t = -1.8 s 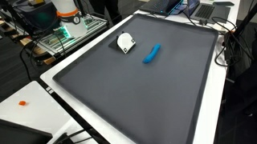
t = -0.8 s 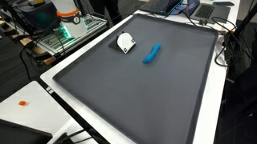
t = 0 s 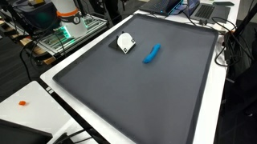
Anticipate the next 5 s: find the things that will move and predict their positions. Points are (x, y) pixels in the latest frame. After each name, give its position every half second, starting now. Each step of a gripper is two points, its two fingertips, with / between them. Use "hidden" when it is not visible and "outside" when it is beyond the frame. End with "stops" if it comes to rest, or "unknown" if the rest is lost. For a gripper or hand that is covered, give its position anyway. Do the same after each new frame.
white dough scraper: (126, 42) (126, 42) (126, 42) (126, 42) (127, 42) (127, 42) (129, 42) (135, 33) (140, 21) (146, 10) (150, 7)
gripper: (106, 12)/(123, 10) (113, 21)/(128, 20) (118, 29)/(132, 28) (120, 35)/(135, 35) (121, 37)/(135, 38) (125, 39)/(133, 40) (131, 39)/(131, 39) (136, 32)/(137, 32) (137, 13)/(138, 13) (142, 1)/(143, 1) (147, 1)/(148, 0)

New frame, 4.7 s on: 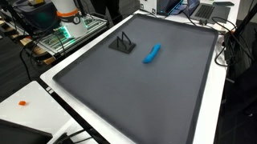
white dough scraper: (148, 5) (151, 8) (154, 12) (156, 15) (160, 25) (162, 32) (163, 37) (163, 39) (163, 40) (163, 41) (160, 42)
gripper: (145, 0)/outside (148, 1)/(149, 1) (149, 2)/(149, 2) (153, 14)/(154, 14) (157, 23)/(158, 23) (159, 31)/(159, 31) (161, 36)/(161, 35) (161, 38)/(161, 37) (161, 39)/(161, 39) (160, 40)/(160, 40) (158, 41)/(158, 41)

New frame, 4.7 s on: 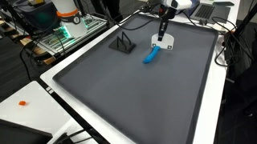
white dough scraper: (163, 42) (159, 42) (156, 42) (155, 41) (155, 39) (158, 36) (159, 37) (158, 39) (156, 41) (155, 42) (154, 43)
gripper: (160, 41)/(160, 40) (157, 41)/(157, 41) (153, 41)/(153, 40) (152, 39)/(152, 39) (152, 37)/(152, 37) (154, 35)/(155, 34) (157, 34)/(157, 34) (154, 38)/(154, 38) (153, 41)/(153, 40) (152, 41)/(152, 41) (151, 43)/(151, 42)

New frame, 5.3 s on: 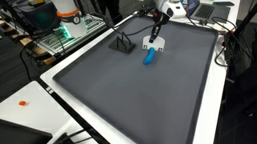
gripper: (151, 43)/(151, 42) (151, 42)/(151, 42) (151, 40)/(151, 40) (150, 39)/(150, 39) (153, 37)/(153, 37) (153, 40)/(153, 39) (151, 43)/(151, 42) (150, 44)/(150, 44) stops

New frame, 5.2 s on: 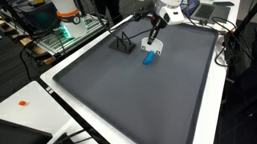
white dough scraper: (152, 46) (152, 46) (154, 44) (156, 43) (156, 46) (154, 48) (152, 50) (151, 51) (150, 52) (150, 50) (149, 47)
gripper: (149, 44)/(149, 44) (149, 44)/(149, 43) (150, 42)/(150, 42) (153, 41)/(153, 41) (152, 44)/(152, 44) (150, 47)/(150, 47) (149, 49)/(149, 48) (147, 50)/(147, 50) (147, 50)/(147, 49) (147, 48)/(147, 48) (146, 46)/(146, 46)

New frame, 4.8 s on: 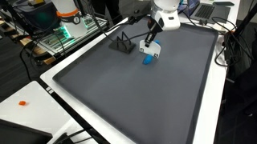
white dough scraper: (150, 49) (148, 44) (147, 40) (144, 37) (140, 37) (135, 38) (131, 39) (130, 42) stops
gripper: (146, 47)/(147, 46) (146, 43)/(147, 43) (147, 34)/(147, 34) (140, 32)/(141, 32) (135, 31)/(136, 30) (133, 32)/(134, 32) (132, 35)/(132, 35) (132, 37)/(132, 37) stops

